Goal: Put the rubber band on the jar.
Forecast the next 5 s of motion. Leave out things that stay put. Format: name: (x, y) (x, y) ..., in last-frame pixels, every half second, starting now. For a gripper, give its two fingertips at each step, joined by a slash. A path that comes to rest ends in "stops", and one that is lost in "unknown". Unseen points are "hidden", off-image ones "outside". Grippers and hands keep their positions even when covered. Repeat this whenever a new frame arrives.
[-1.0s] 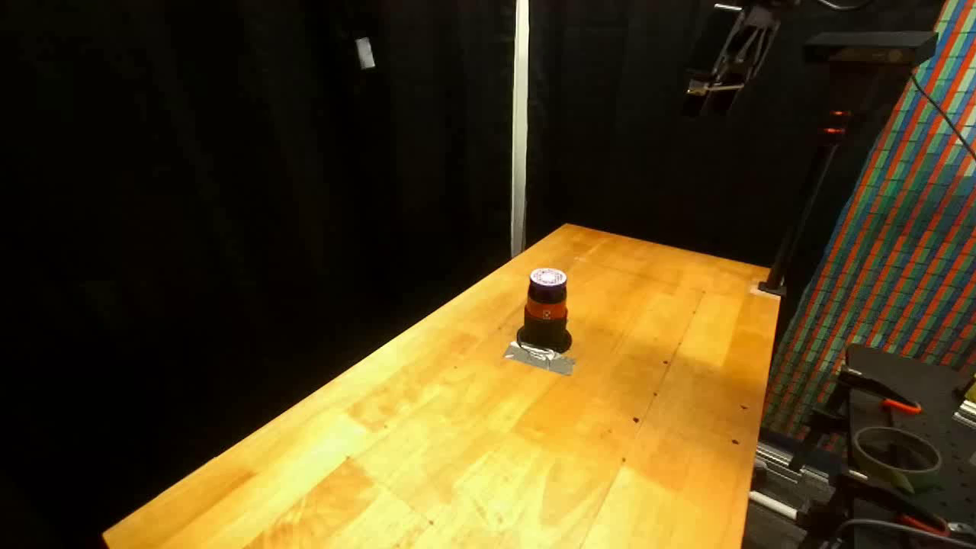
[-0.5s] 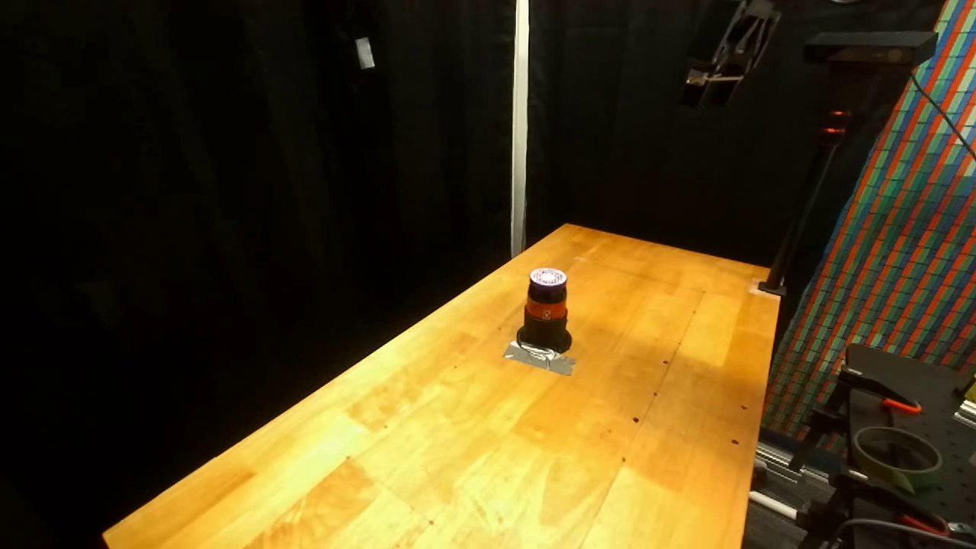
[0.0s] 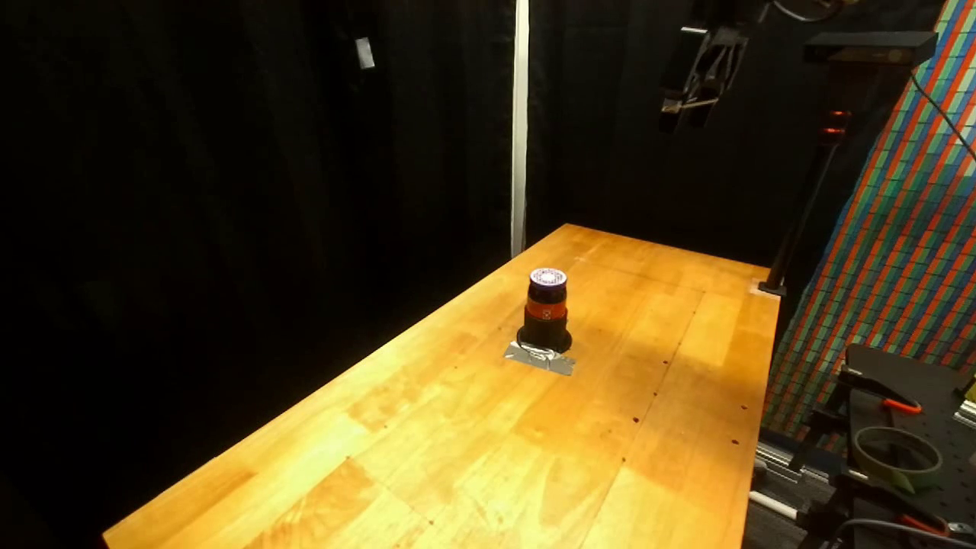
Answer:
thin rubber band: (689, 105) (586, 188) (544, 233) (536, 250) (537, 263) (541, 273) (549, 279) (554, 284) stops
gripper: (692, 125)/(664, 133) (595, 197)/(565, 210) (557, 237)/(528, 252) (548, 255)/(518, 271) (549, 266)/(520, 282) (551, 278)/(523, 295) (562, 287)/(531, 303) (569, 291)/(539, 306) (577, 295)/(545, 307) (595, 301)/(564, 314) (586, 313)/(571, 320)

